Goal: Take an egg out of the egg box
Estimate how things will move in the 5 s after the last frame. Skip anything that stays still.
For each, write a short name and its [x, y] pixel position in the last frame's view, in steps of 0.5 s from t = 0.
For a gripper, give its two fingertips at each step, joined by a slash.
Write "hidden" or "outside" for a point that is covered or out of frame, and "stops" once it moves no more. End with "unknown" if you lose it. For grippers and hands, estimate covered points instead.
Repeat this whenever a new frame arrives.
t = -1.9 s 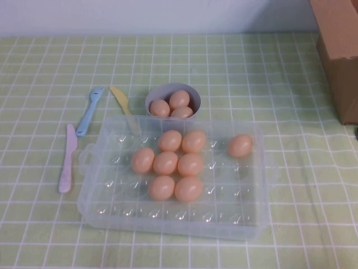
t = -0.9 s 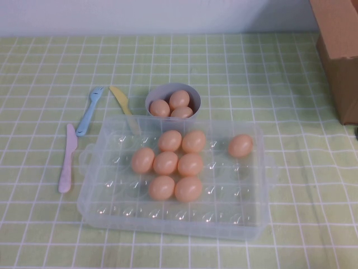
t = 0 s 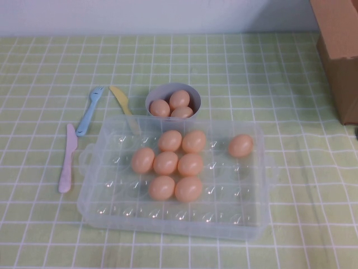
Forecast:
brown egg: [189, 189] [189, 189] [189, 189] [189, 189] [189, 189] [189, 189] [189, 189] [189, 189] [190, 184] [191, 159] [190, 138]
robot's right gripper: outside outside [340, 206]/[340, 206] [233, 182]/[233, 182] [180, 188]/[200, 175] [183, 191]/[210, 174] [176, 192]/[205, 177] [174, 196]/[202, 181] [178, 194]/[199, 183] [175, 152]/[197, 141] [176, 96]/[197, 89]

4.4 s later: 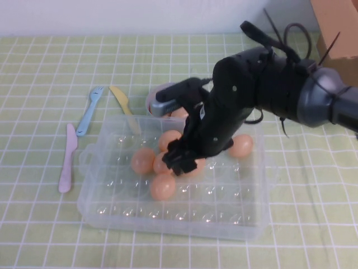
brown egg: [191, 163] [190, 142] [189, 121] [188, 100] [189, 97] stops
robot's right gripper: [178, 169]/[199, 156] [177, 99]/[198, 92] [179, 93]/[198, 87] [178, 98]/[199, 91] [180, 94]/[204, 86] [197, 110]/[199, 108] [256, 146]/[256, 146] [325, 226]/[325, 226] [355, 195]/[355, 194] outside outside

